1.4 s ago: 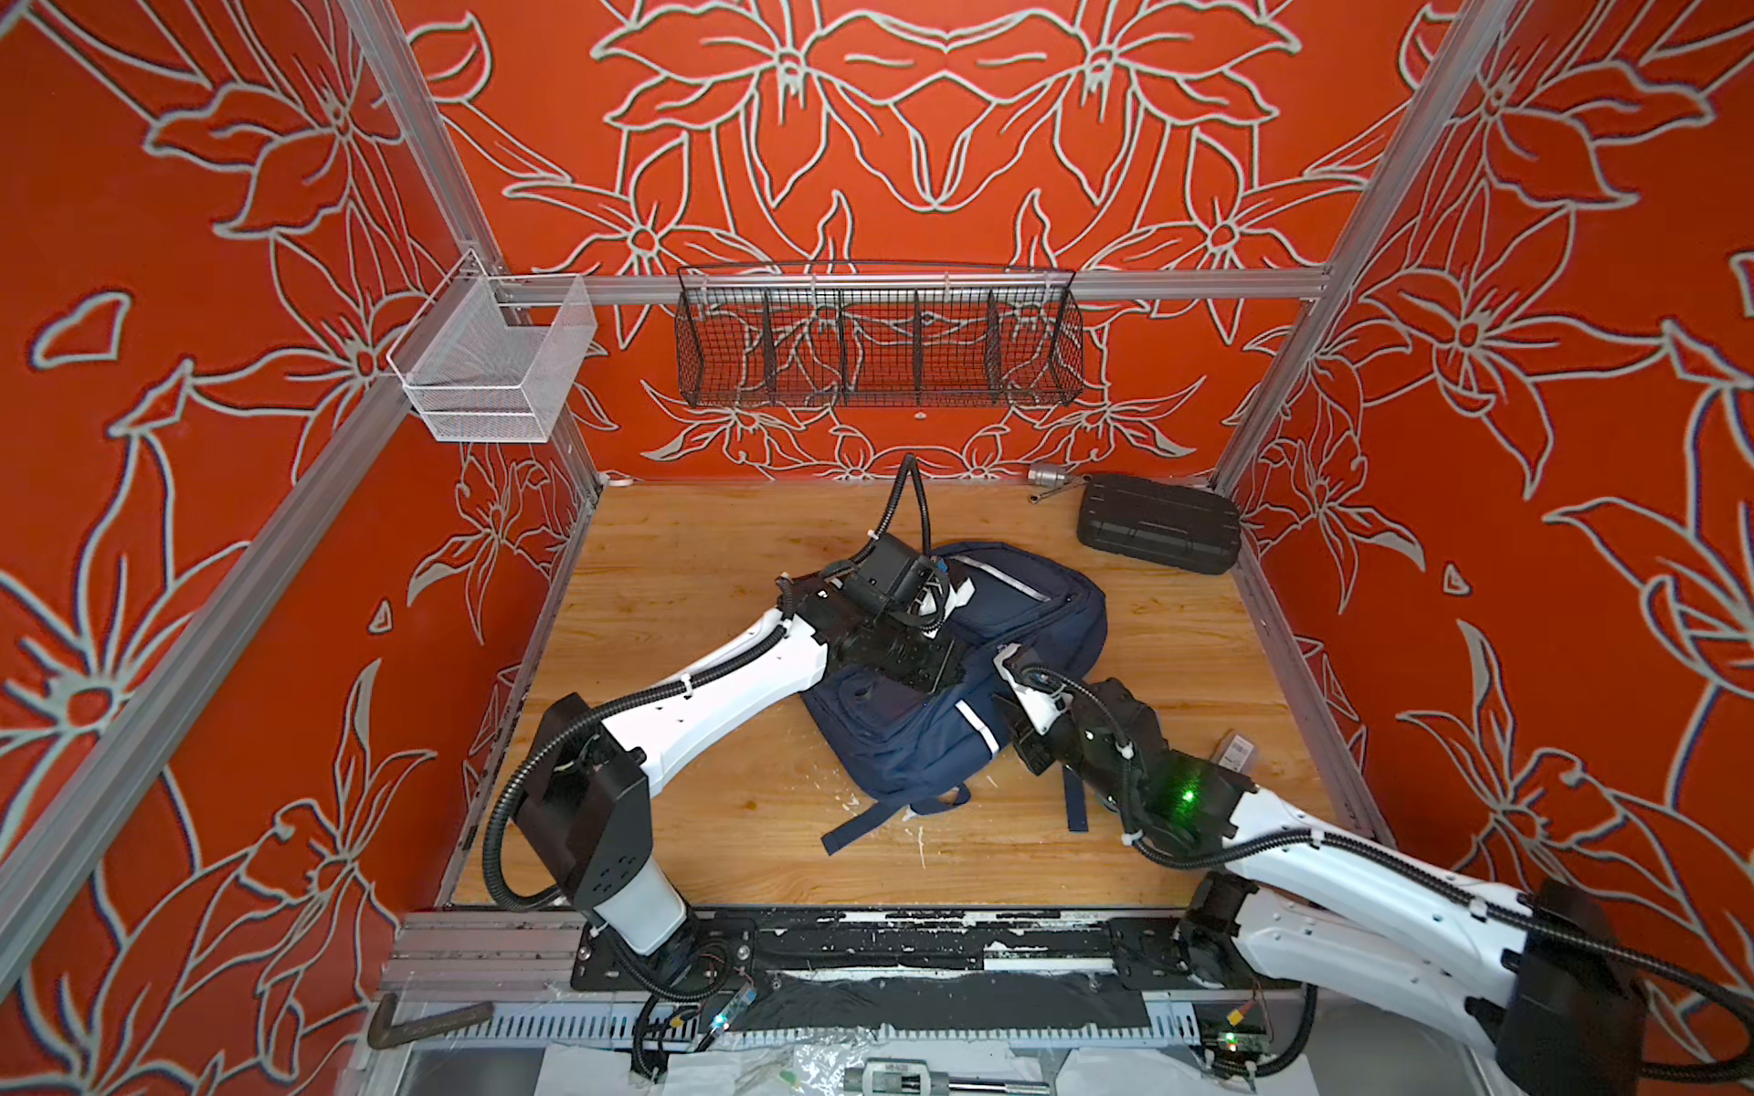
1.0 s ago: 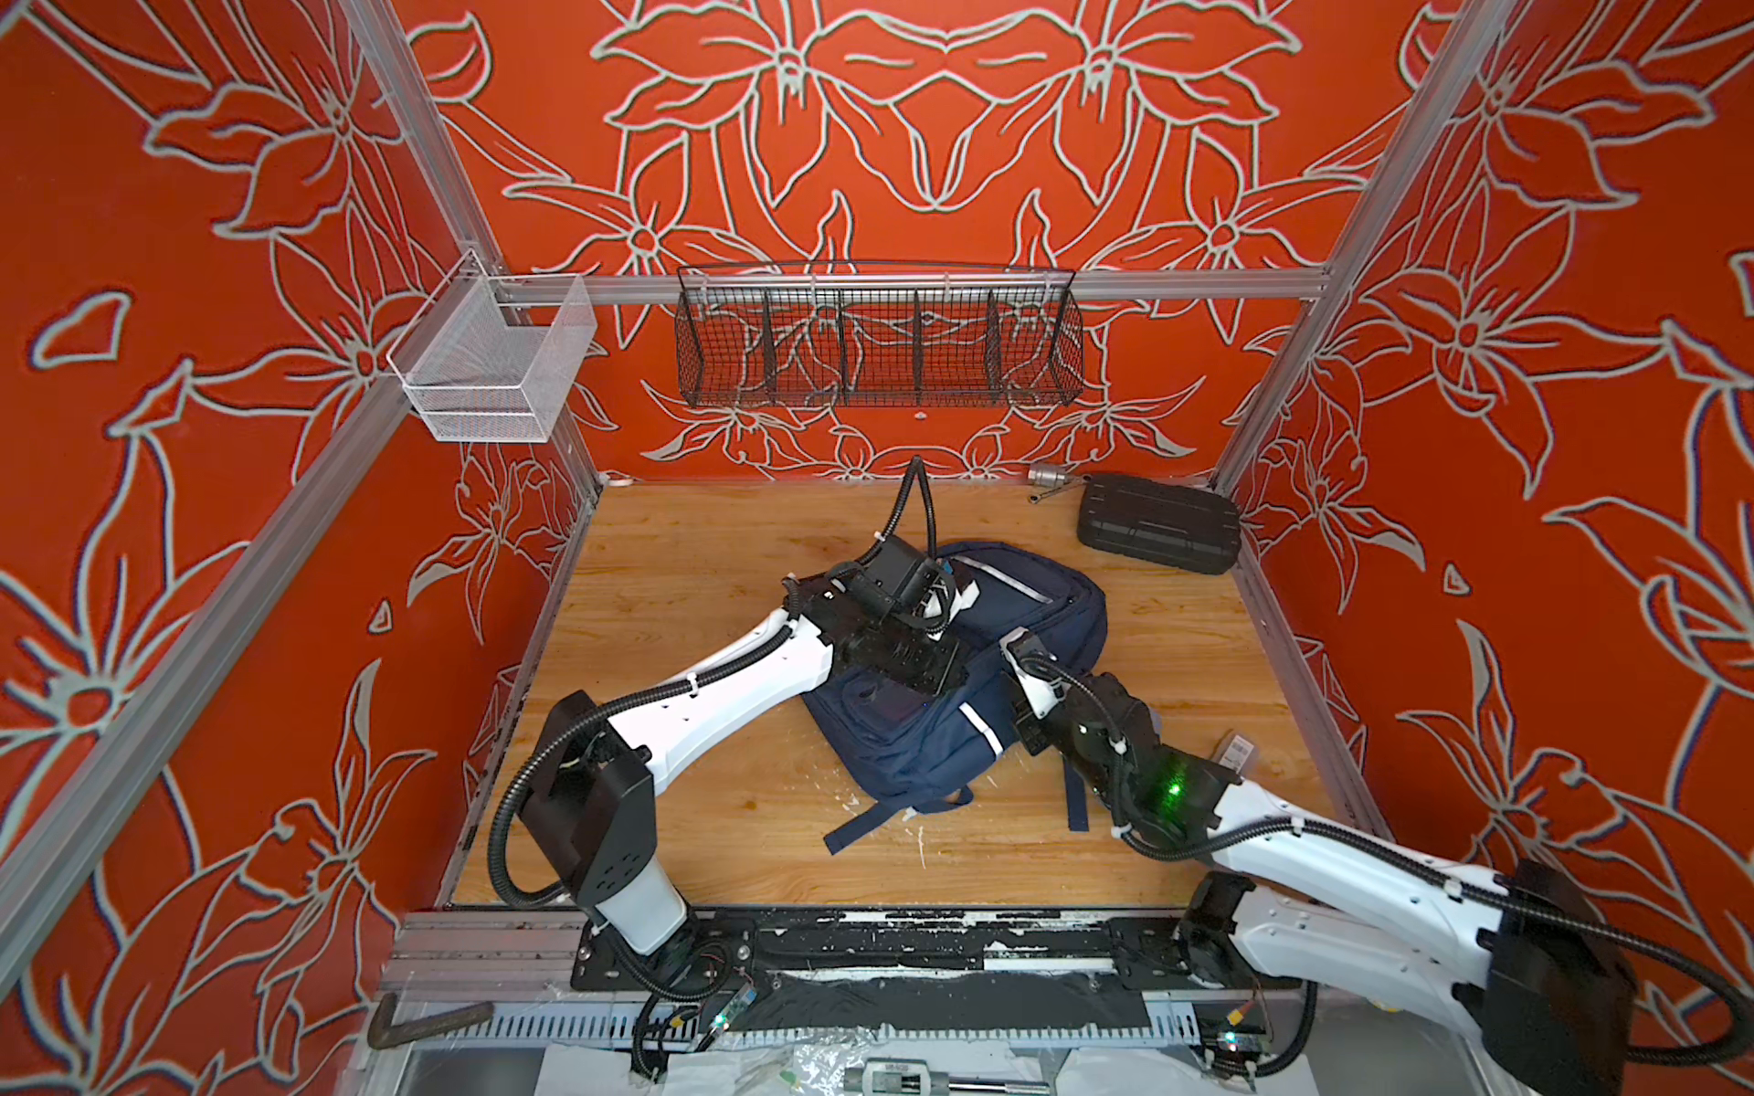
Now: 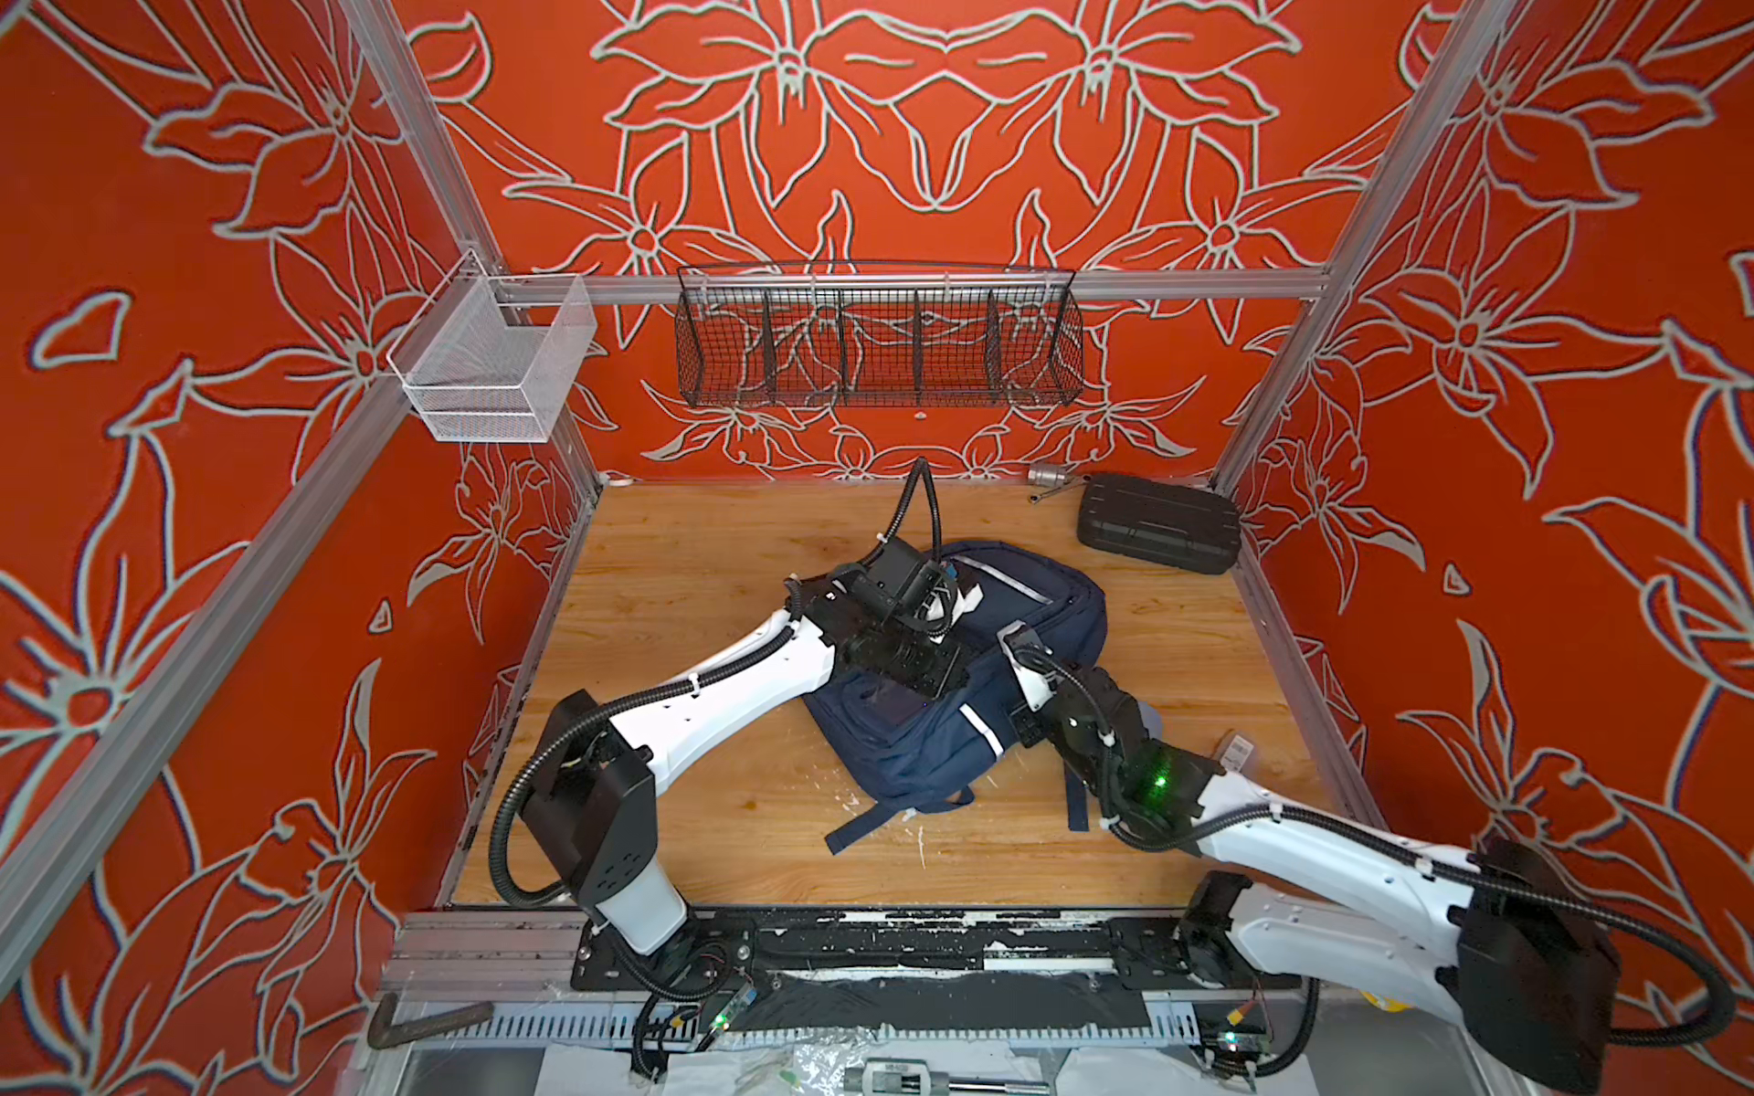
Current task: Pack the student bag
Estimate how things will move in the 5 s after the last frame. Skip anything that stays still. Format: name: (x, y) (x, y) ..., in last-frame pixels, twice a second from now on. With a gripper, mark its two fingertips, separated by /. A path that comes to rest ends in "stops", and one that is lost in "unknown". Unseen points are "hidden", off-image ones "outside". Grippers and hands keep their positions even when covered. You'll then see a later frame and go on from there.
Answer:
navy blue backpack: (943, 663) (918, 660) (892, 655) (870, 639) (875, 620) (877, 616) (877, 616) (875, 620) (874, 628) (891, 627) (907, 625)
left gripper: (940, 696)/(954, 685) (885, 693)/(899, 682) (832, 686)/(846, 675) (802, 660)/(816, 649) (806, 633)/(824, 611) (850, 680)/(874, 649) (854, 684)/(877, 659) (835, 680)/(855, 657) (811, 656)/(828, 638) (795, 638)/(811, 621) (794, 639)/(812, 618)
right gripper: (997, 677)/(1009, 666) (1001, 674)/(1012, 663) (1003, 670)/(1014, 659) (975, 671)/(986, 660) (932, 673)/(943, 663) (926, 674)/(937, 663) (926, 674)/(937, 663) (939, 672)/(950, 661) (970, 663)/(981, 652) (941, 669)/(952, 658) (904, 677)/(915, 666)

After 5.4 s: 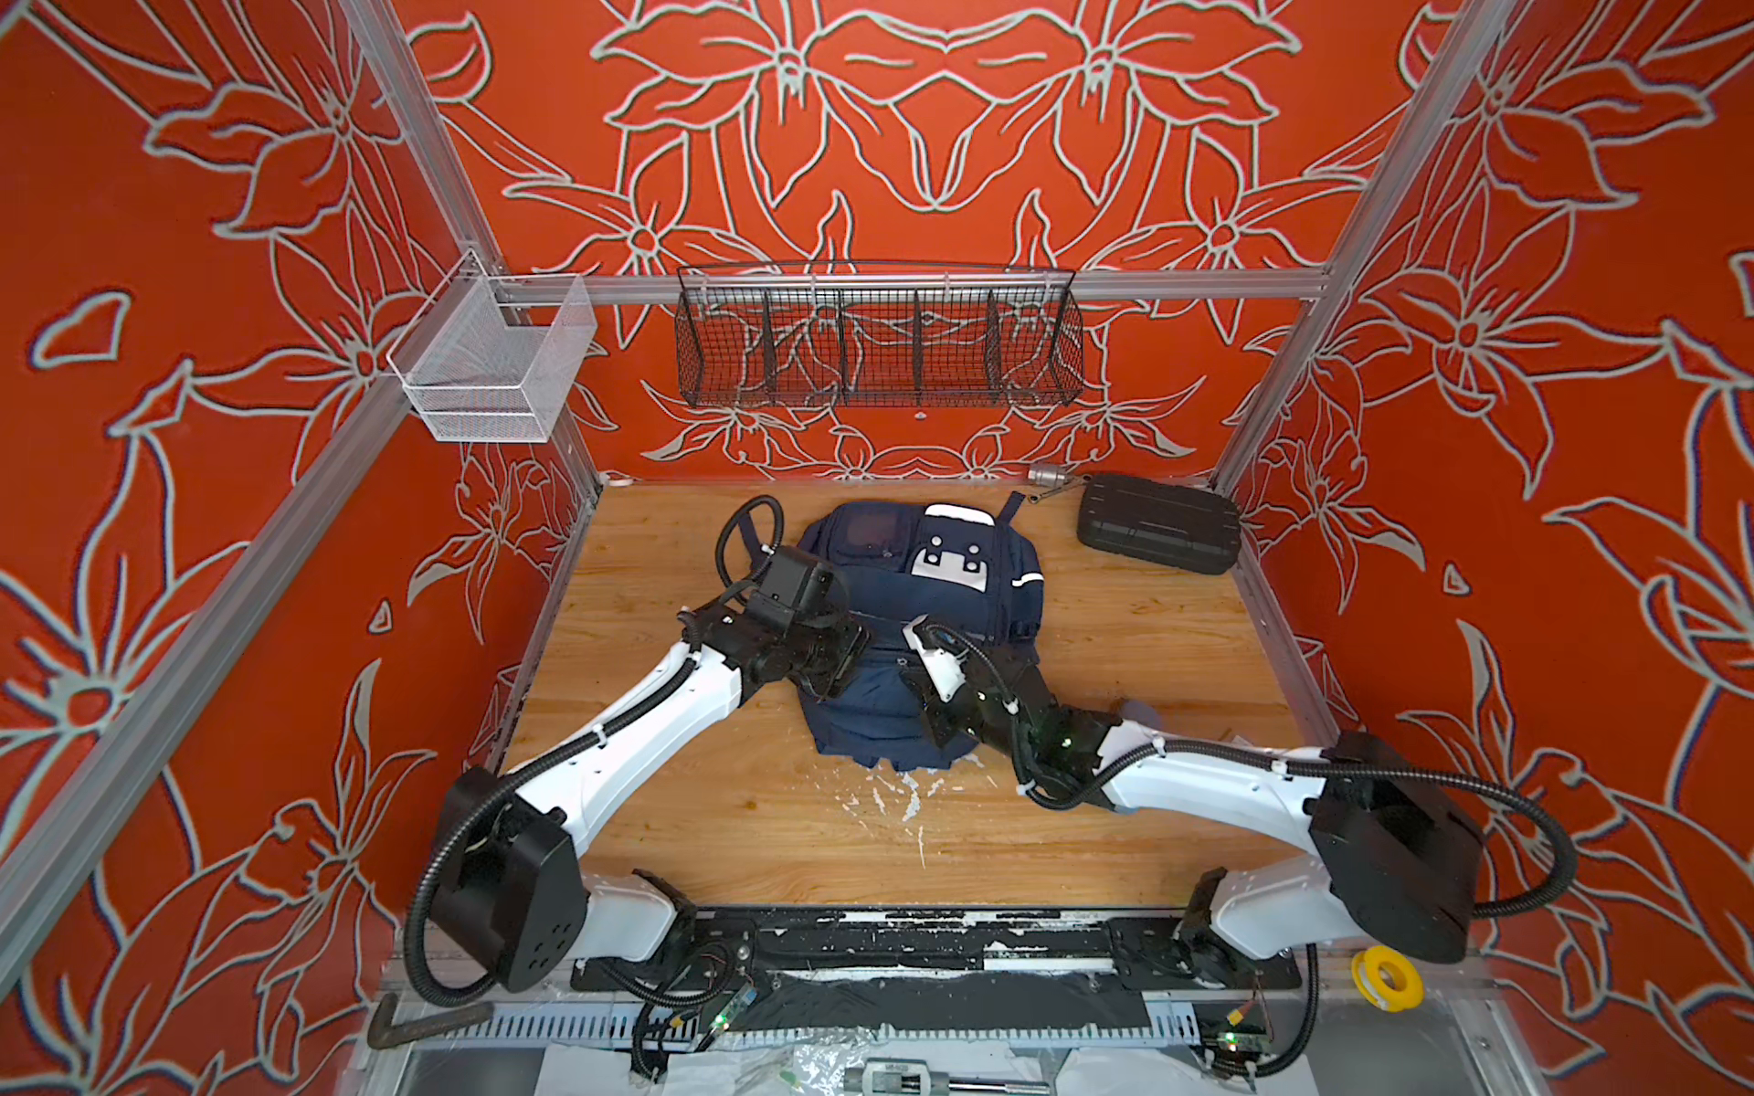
left gripper: (836, 685)/(861, 655) (861, 685)/(880, 660) (828, 669)/(847, 647) (820, 673)/(839, 651) (812, 671)/(832, 649) (806, 673)/(825, 652) (807, 670)/(828, 645) (845, 687)/(869, 663) (893, 716)/(921, 698) (893, 706)/(921, 693) (891, 697)/(916, 686)
right gripper: (904, 677)/(915, 666) (910, 677)/(921, 666) (959, 674)/(970, 663) (1010, 655)/(1020, 644) (1016, 650)/(1024, 639) (1013, 641)/(1021, 630) (1028, 629)/(1035, 614) (1050, 628)/(1052, 608) (1057, 633)/(1055, 612) (1052, 635)/(1050, 615) (1032, 640)/(1035, 622)

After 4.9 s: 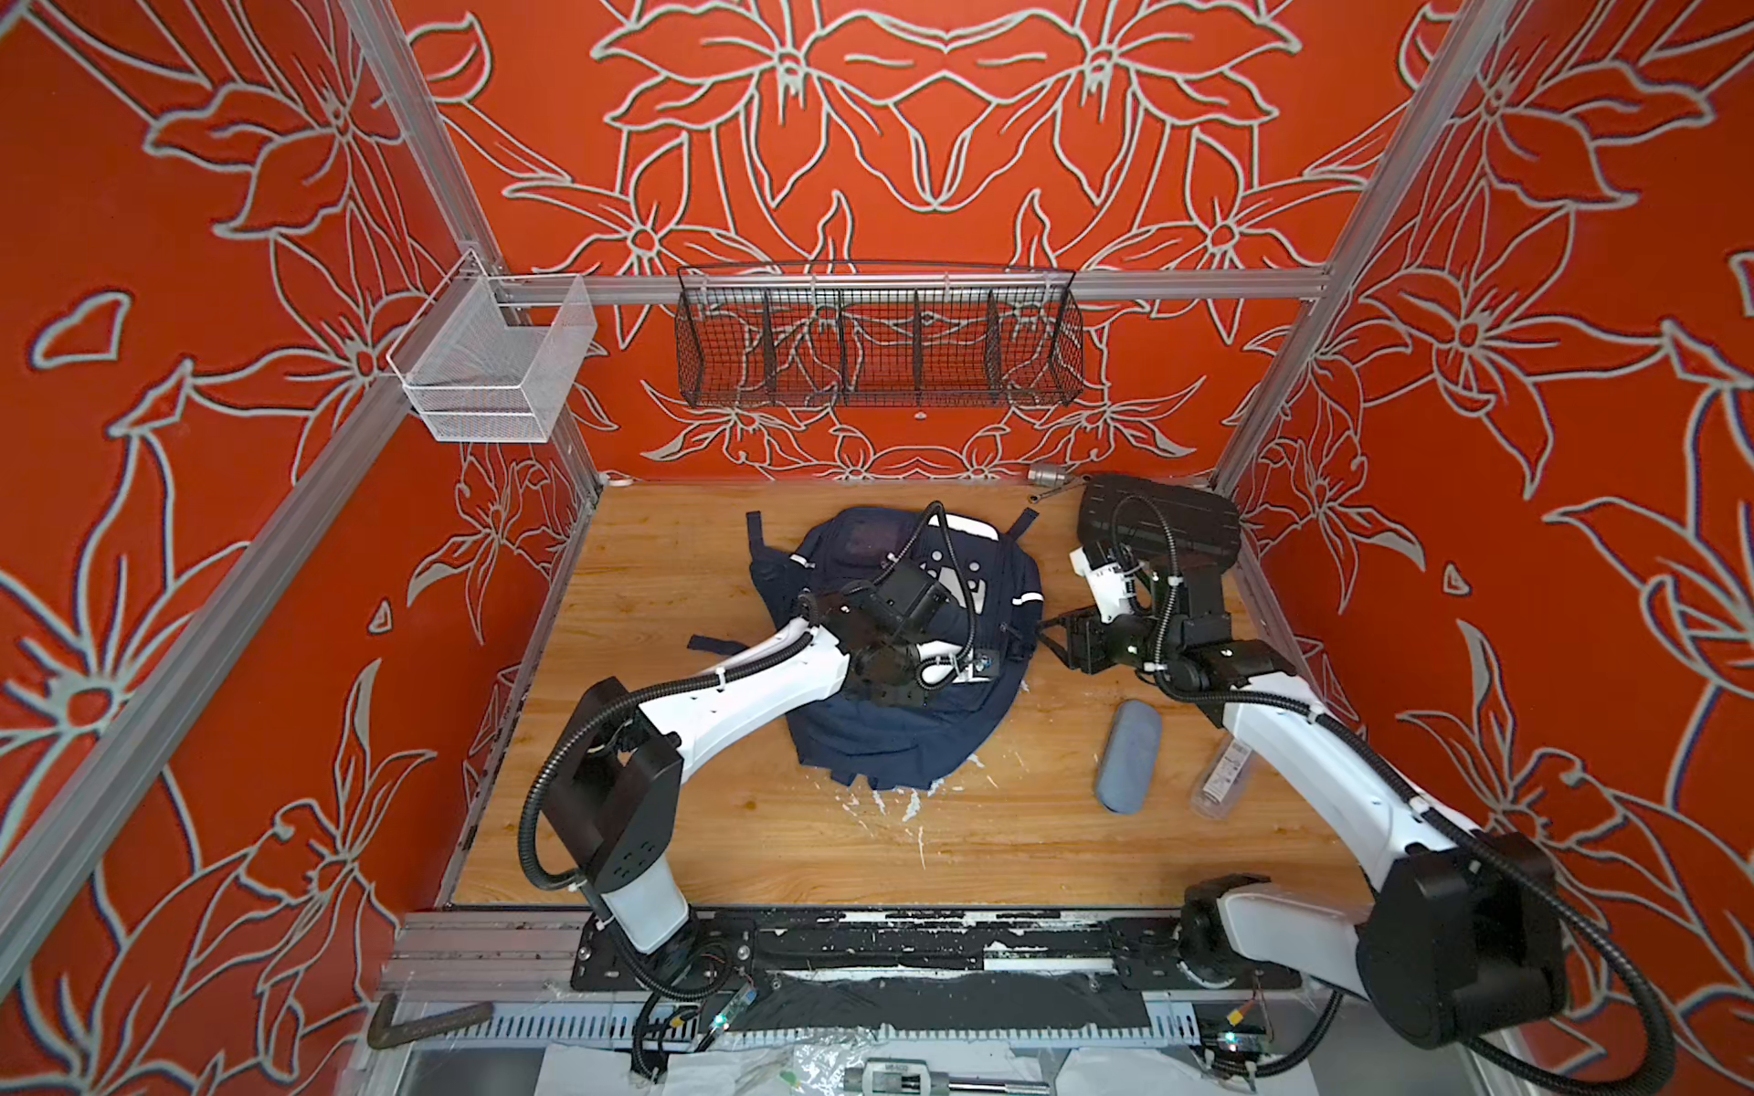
navy blue backpack: (902, 641) (888, 636) (878, 647) (872, 652) (863, 652) stops
left gripper: (893, 704)/(921, 693) (880, 669)/(899, 658) (868, 677)/(887, 666) (858, 682)/(877, 671) (844, 682)/(863, 671) (844, 682)/(863, 671) (841, 679)/(860, 668) (834, 672)/(853, 661) stops
right gripper: (1039, 641)/(1042, 622) (1003, 636)/(1009, 622) (980, 628)/(988, 616) (965, 630)/(973, 619) (948, 633)/(956, 622) (954, 636)/(962, 625) (950, 632)/(959, 621) (942, 625)/(950, 614) (941, 627)/(950, 616) (952, 641)/(960, 630) (958, 638)/(966, 627)

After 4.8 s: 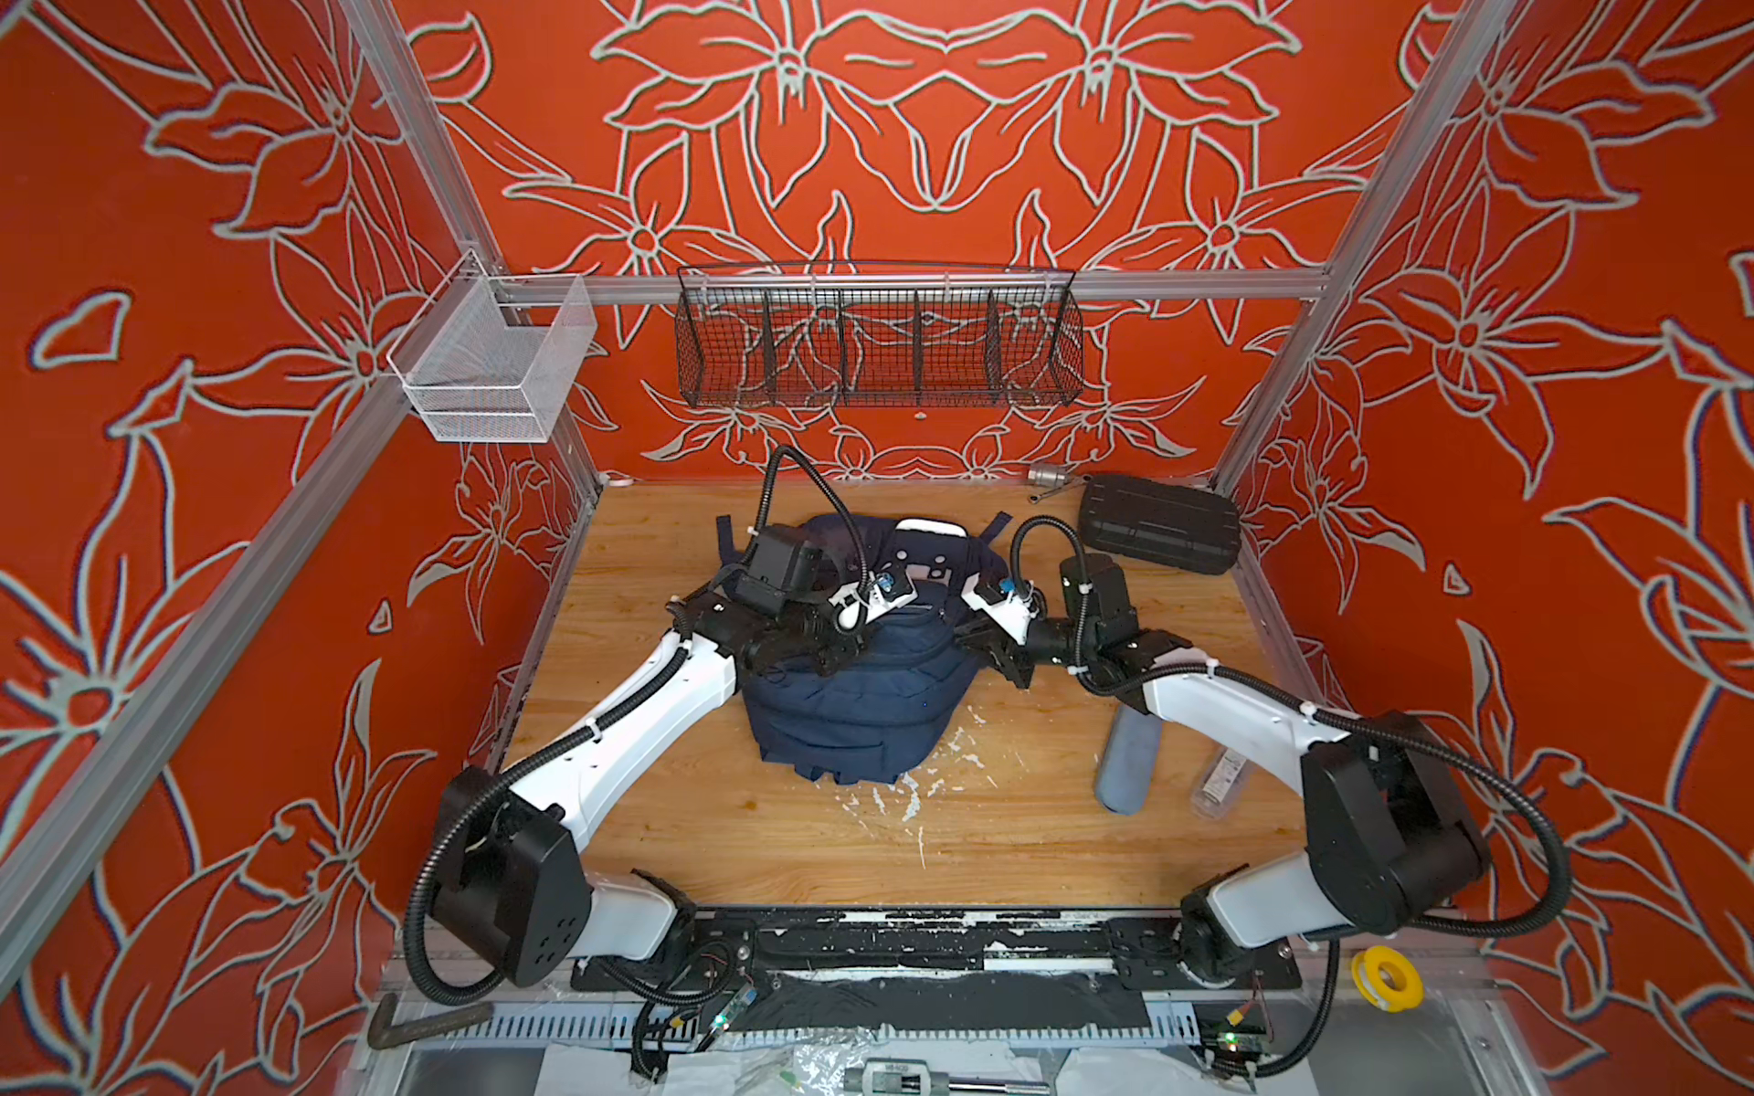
navy blue backpack: (858, 644) (861, 644) (858, 648) (856, 649) (853, 649) (852, 649) (852, 649) (854, 655) (859, 669) stops
left gripper: (830, 669)/(850, 658) (830, 669)/(850, 658) (826, 680)/(845, 669) (825, 684)/(844, 673) (825, 685)/(844, 674) (825, 685)/(844, 674) (827, 683)/(846, 672) (837, 684)/(856, 673) (859, 689)/(878, 676) (887, 669)/(904, 655) (900, 646)/(916, 632)
right gripper: (956, 641)/(965, 630) (959, 633)/(968, 622) (948, 631)/(956, 620) (939, 628)/(947, 617) (935, 627)/(943, 616) (942, 630)/(950, 619) (939, 630)/(947, 619) (939, 622)/(947, 611) (942, 601)/(950, 590) (958, 606)/(966, 595) (958, 626)/(966, 615)

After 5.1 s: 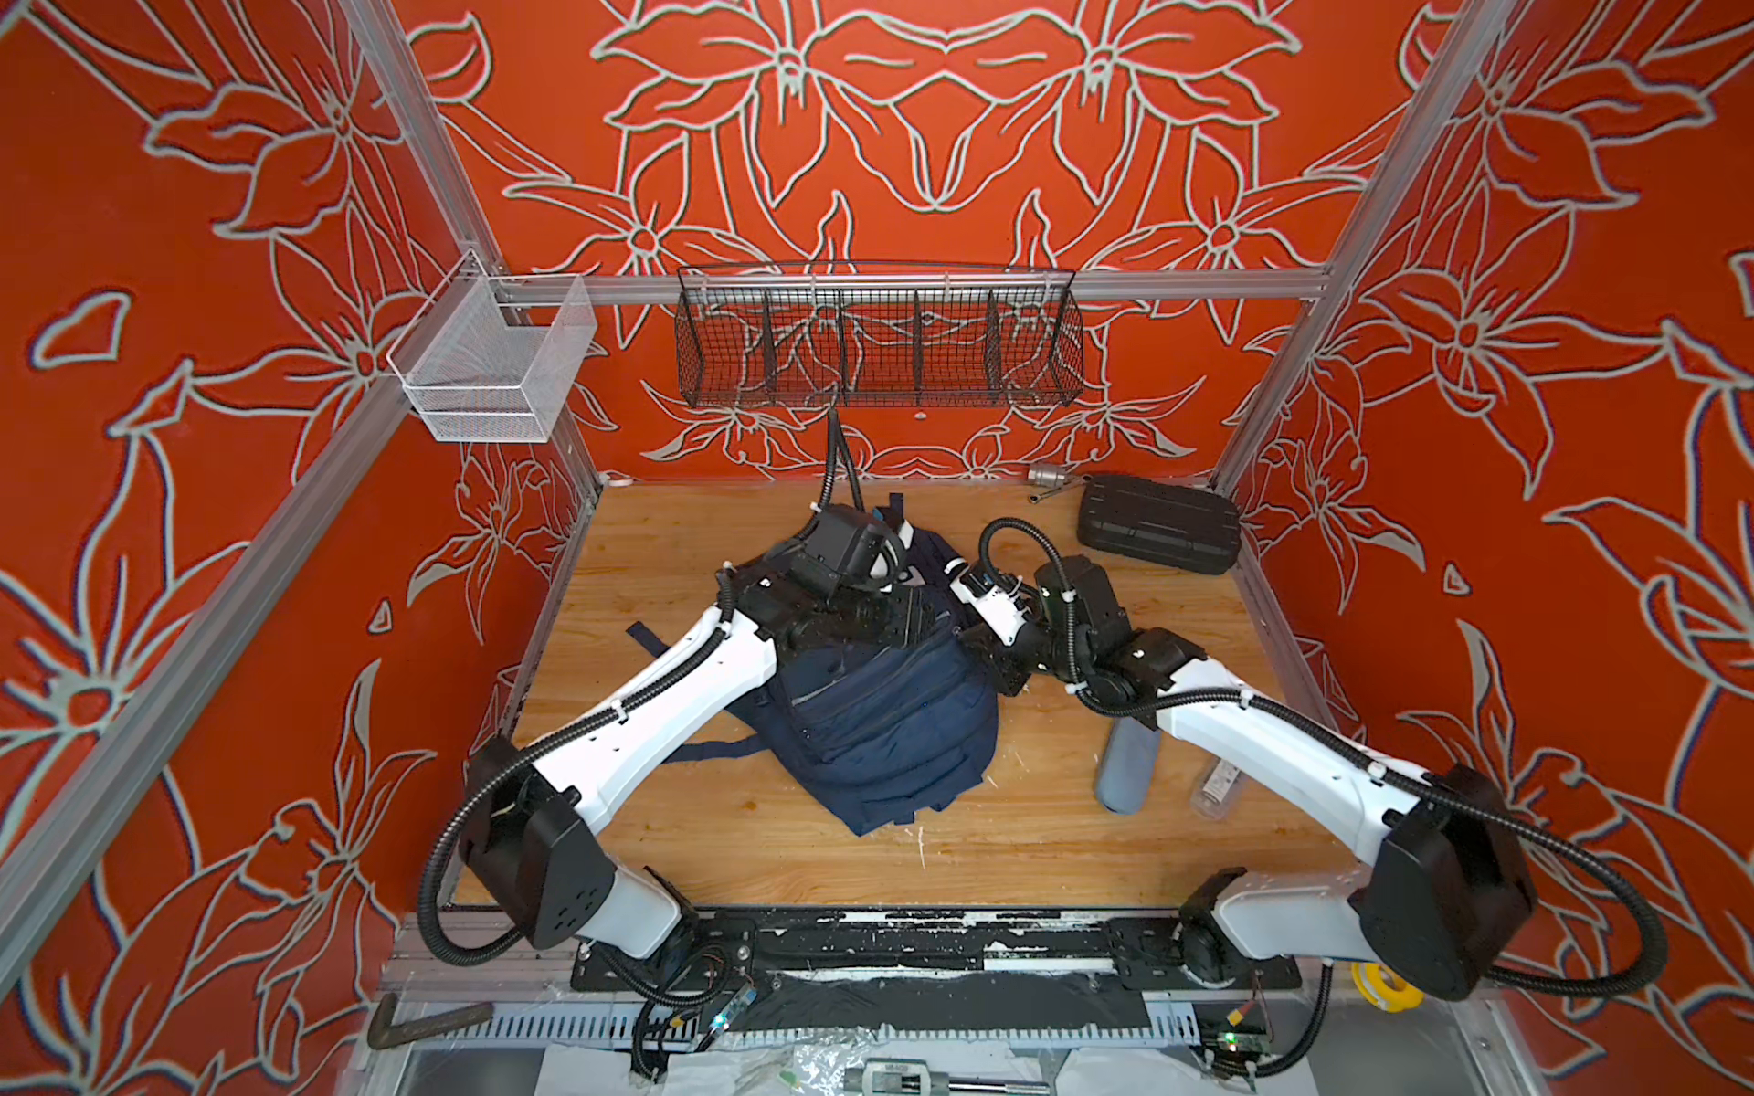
navy blue backpack: (866, 680) (851, 682) (844, 681) (846, 676) (856, 670) (867, 655) (854, 658) (835, 666) (833, 668) (847, 663) (847, 658)
left gripper: (902, 641)/(918, 627) (909, 586)/(926, 575) (937, 619)/(954, 608) (922, 621)/(942, 610) (903, 590)/(927, 577) (888, 562)/(913, 548) (893, 583)/(916, 571) (902, 616)/(924, 607) (886, 634)/(908, 628) (891, 614)/(913, 606) (869, 586)/(891, 575)
right gripper: (956, 630)/(965, 619) (947, 652)/(955, 641) (941, 661)/(949, 650) (930, 667)/(938, 656) (906, 689)/(915, 678) (873, 711)/(881, 700) (882, 717)/(890, 706) (902, 720)/(910, 709) (904, 720)/(912, 709) (885, 715)/(893, 704) (882, 699)/(891, 688)

